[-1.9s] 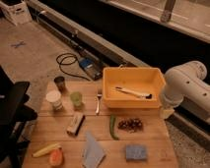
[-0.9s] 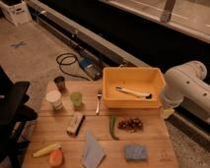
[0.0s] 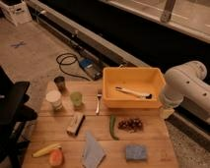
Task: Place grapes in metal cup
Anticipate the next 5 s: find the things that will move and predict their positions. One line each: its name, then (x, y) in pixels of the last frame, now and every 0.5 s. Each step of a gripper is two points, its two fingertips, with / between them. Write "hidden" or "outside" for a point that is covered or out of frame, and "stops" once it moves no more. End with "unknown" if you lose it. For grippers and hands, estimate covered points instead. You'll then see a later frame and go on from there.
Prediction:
bunch of dark red grapes: (131, 125) (131, 125) (131, 125) (131, 125) (131, 125) (131, 125) (131, 125) (131, 125) (130, 127) (131, 128) (125, 121)
robot's right gripper: (162, 120)/(157, 101) (162, 120)/(157, 101) (152, 123)/(148, 105) (143, 127)/(139, 109) (140, 128)/(136, 109) (137, 130)/(133, 112) (135, 130)/(131, 113) (134, 133)/(130, 117) (132, 130)/(130, 123) (131, 127)/(131, 125) (124, 120)/(124, 119)

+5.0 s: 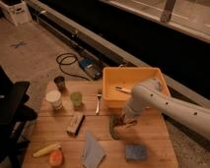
bunch of dark red grapes: (125, 121) (114, 109) (105, 98) (95, 87) (85, 83) (74, 80) (63, 76) (62, 77) (61, 77) (58, 72) (55, 71)
robot's right gripper: (124, 120)/(124, 119) (114, 107)/(113, 106) (97, 87)/(97, 86) (96, 86)/(96, 85) (93, 80)/(92, 79) (80, 74)/(79, 73) (65, 76)/(64, 74) (64, 76)/(63, 75) (62, 76)/(62, 75) (58, 73)/(58, 72) (58, 68)/(58, 67)

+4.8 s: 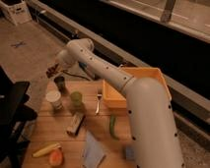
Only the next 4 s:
bunch of dark red grapes: (55, 70) (55, 72) (54, 75) (55, 76) (55, 77) hidden hidden hidden hidden
metal cup: (60, 84) (60, 84) (60, 84) (60, 84) (60, 84) (59, 84) (58, 85) (57, 86) (52, 93)
white paper cup: (54, 100) (54, 100) (54, 100) (54, 100) (54, 100) (55, 100) (55, 100) (55, 100) (56, 106)
robot's right gripper: (58, 70)/(57, 69) (58, 70)/(58, 69) (55, 76)/(55, 75) (57, 76)/(56, 74) (56, 77)/(56, 76) (57, 82)/(55, 75) (58, 88)/(56, 73) (59, 88)/(56, 73) (63, 82)/(61, 66)

